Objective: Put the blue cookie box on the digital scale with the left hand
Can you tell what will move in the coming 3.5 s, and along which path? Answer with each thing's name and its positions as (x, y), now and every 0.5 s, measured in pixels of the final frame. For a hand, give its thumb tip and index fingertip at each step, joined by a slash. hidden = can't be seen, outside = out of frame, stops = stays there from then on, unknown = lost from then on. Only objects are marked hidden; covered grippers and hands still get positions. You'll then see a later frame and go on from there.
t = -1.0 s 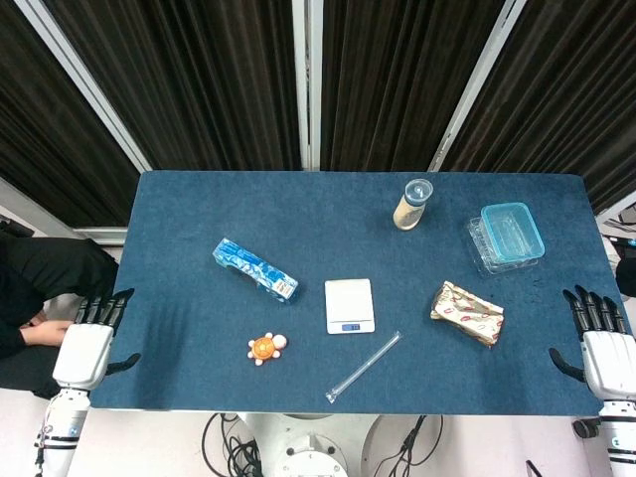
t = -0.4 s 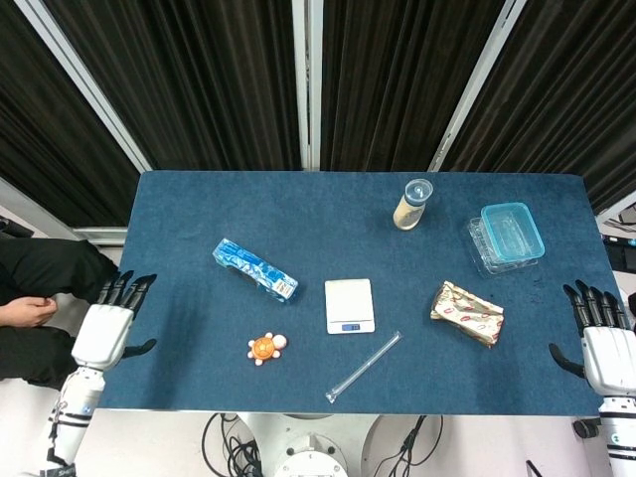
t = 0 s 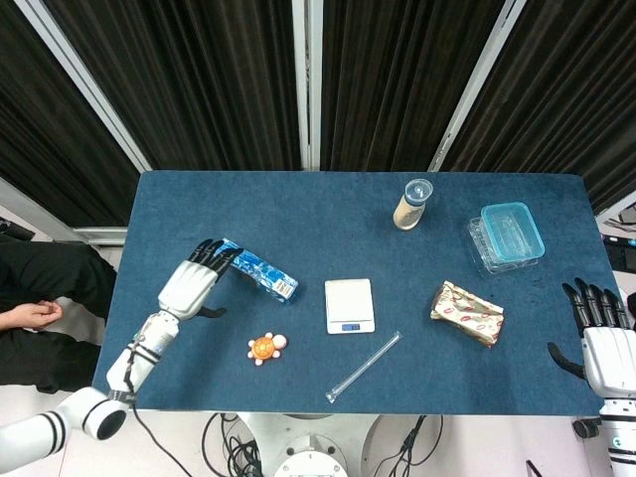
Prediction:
blue cookie box: (255, 270) (255, 270) (253, 271) (273, 274) (311, 279) (339, 290) (346, 289) (346, 289)
left robot hand: (226, 310)/(242, 249) (251, 299)/(280, 246) (257, 293)/(277, 266) (280, 293)/(299, 265) (319, 299)/(338, 270) (348, 310)/(367, 282) (355, 313)/(384, 272) (344, 314)/(365, 262)
right robot hand: (550, 343)/(563, 283) (560, 345)/(576, 285) (561, 346)/(577, 287) (565, 346)/(582, 286) (572, 345)/(592, 286) (583, 346)/(608, 287) stops
seated person's hand: (53, 309)/(62, 311) (71, 318)/(78, 320) (73, 318)/(78, 320) stops

